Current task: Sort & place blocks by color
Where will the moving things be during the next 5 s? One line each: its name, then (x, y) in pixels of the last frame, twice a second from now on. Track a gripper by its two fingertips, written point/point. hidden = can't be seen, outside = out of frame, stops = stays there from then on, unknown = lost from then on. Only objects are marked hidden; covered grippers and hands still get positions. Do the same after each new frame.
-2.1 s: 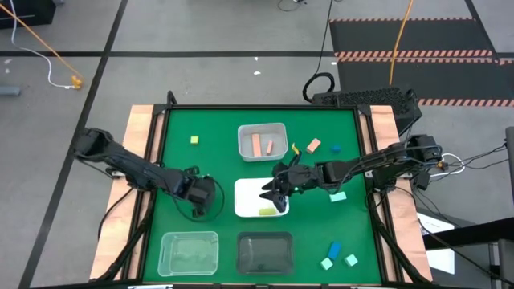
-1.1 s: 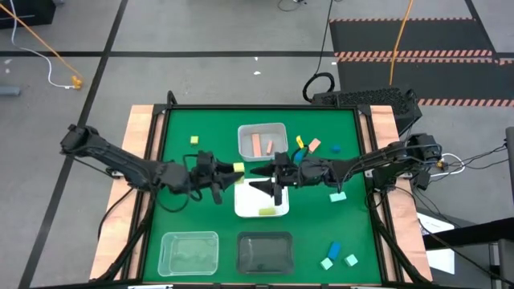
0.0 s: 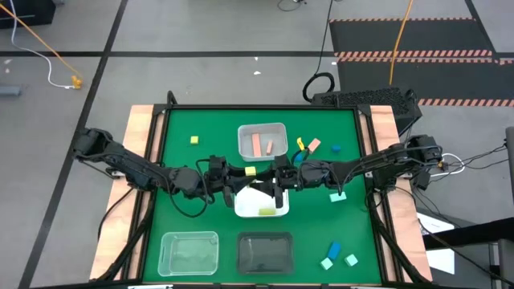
yellow-green rectangular block: (251, 176) (251, 176) (257, 181) (262, 194) (260, 194) (259, 194) (258, 196) stops
robot's left gripper: (254, 172)/(255, 177) (254, 170)/(256, 180) (253, 168)/(256, 179) (253, 165)/(257, 175) (254, 167)/(256, 176) (253, 168)/(256, 177) (253, 165)/(257, 174) (253, 152)/(258, 160) (251, 134)/(256, 138) (243, 111)/(250, 115) (229, 92)/(240, 98)
robot's right gripper: (250, 181)/(250, 175) (250, 183)/(250, 178) (257, 187)/(258, 182) (264, 199)/(265, 194) (263, 200)/(265, 195) (262, 203)/(266, 196) (268, 188)/(274, 178) (304, 154)/(316, 149) (314, 134)/(326, 134) (310, 135)/(321, 139) (309, 138)/(318, 145)

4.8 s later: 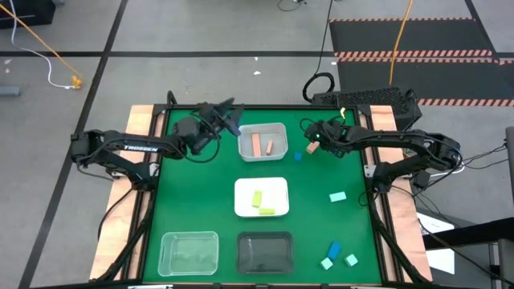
pink rectangular block: (313, 145) (313, 145) (312, 146) (306, 138) (295, 116) (291, 104) (276, 105) (272, 108) (273, 121) (275, 137) (275, 140)
robot's left gripper: (234, 98)/(244, 104) (227, 89)/(238, 95) (228, 91)/(238, 96) (234, 101)/(243, 104) (242, 116)/(251, 127) (255, 117)/(265, 130) (269, 107)/(280, 121) (269, 107)/(279, 120) (270, 109)/(277, 118) stops
robot's right gripper: (311, 137)/(320, 143) (307, 141)/(316, 147) (307, 144)/(312, 146) (298, 130)/(303, 131) (286, 108)/(288, 108) (290, 99)/(291, 99) (271, 106)/(271, 105) (267, 111)/(267, 109) (266, 115)/(265, 113) stops

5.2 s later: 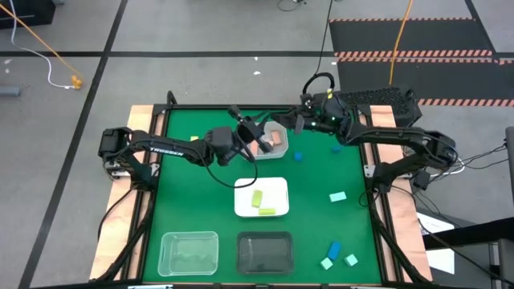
mint rectangular block: (337, 197) (337, 197) (337, 197) (337, 197) (337, 197) (336, 196) (332, 195) hidden (288, 113) (282, 112) (277, 110)
robot's left gripper: (268, 110)/(270, 112) (260, 125)/(262, 127) (257, 132)/(259, 134) (257, 134)/(259, 138) (255, 136)/(260, 141) (255, 136)/(260, 141) (255, 137)/(260, 142) (262, 143)/(266, 147) (263, 134)/(268, 141) (265, 117)/(270, 124) (266, 116)/(271, 123)
robot's right gripper: (270, 116)/(270, 114) (302, 151)/(306, 150) (335, 188)/(339, 184) (332, 199)/(332, 189) (332, 200)/(331, 190) (336, 200)/(335, 189) (333, 197)/(333, 192) (305, 173)/(306, 168) (287, 118)/(289, 115) (283, 108)/(282, 107) (275, 108)/(275, 106)

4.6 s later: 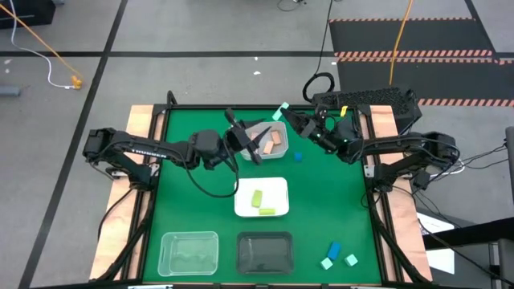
mint rectangular block: (280, 112) (276, 110) (272, 108) (270, 106) (269, 103) (268, 99) (258, 117) (243, 149) (212, 218) (198, 247) hidden
robot's left gripper: (266, 118)/(271, 126) (266, 114)/(270, 121) (266, 108)/(271, 116) (263, 105)/(268, 112) (262, 103)/(265, 106) (263, 105)/(266, 108) (262, 114)/(265, 118) (236, 152)/(238, 155) (198, 229)/(200, 231) (190, 248)/(192, 251) (192, 246)/(195, 250)
robot's right gripper: (281, 109)/(281, 108) (272, 109)/(272, 107) (269, 110)/(269, 108) (267, 113)/(267, 111) (266, 114)/(267, 111) (264, 120)/(264, 119) (267, 135)/(266, 133) (285, 143)/(284, 140) (299, 158)/(299, 156) (311, 192)/(312, 190) (313, 202)/(315, 199)

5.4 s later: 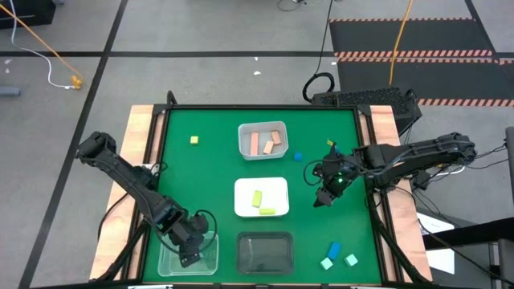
blue rectangular block: (334, 250) (334, 250) (334, 250) (334, 250) (335, 250) (336, 242) (313, 226) (309, 222) stops
robot's left gripper: (191, 243)/(194, 255) (175, 223)/(175, 238) (183, 179)/(187, 194) (186, 162)/(194, 174) (186, 161)/(195, 173) (186, 161)/(195, 173) (186, 161)/(195, 173) (191, 164)/(200, 175) (201, 166)/(210, 176) (204, 156)/(210, 170) (194, 142)/(197, 157)
robot's right gripper: (314, 206)/(316, 204) (317, 216)/(319, 215) (328, 242)/(337, 242) (330, 251)/(341, 252) (330, 251)/(340, 252) (334, 240)/(345, 241) (307, 224)/(315, 224) (308, 224)/(310, 216) (303, 223)/(308, 218) (307, 217)/(316, 221) (304, 217)/(312, 221)

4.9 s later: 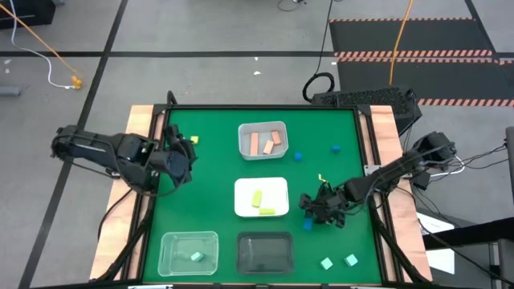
blue rectangular block: (308, 223) (308, 223) (303, 211) (297, 196) (291, 181) (288, 140) (280, 142) (277, 139) (274, 147) (277, 188) (262, 238)
robot's left gripper: (194, 141)/(198, 156) (193, 142)/(196, 156) (198, 141)/(203, 156) (208, 140)/(215, 153) (225, 142)/(231, 154) (262, 142)/(270, 158) (275, 134)/(285, 150) (277, 136)/(279, 139) (274, 147)/(276, 150) (277, 187)/(279, 190) (260, 242)/(261, 245)
robot's right gripper: (304, 217)/(313, 222) (303, 218)/(312, 222) (304, 219)/(309, 220) (298, 208)/(302, 208) (289, 177)/(292, 175) (291, 139)/(292, 136) (283, 141)/(283, 138) (280, 143)/(281, 139) (291, 163)/(290, 154) (304, 180)/(301, 173) (299, 199)/(296, 192)

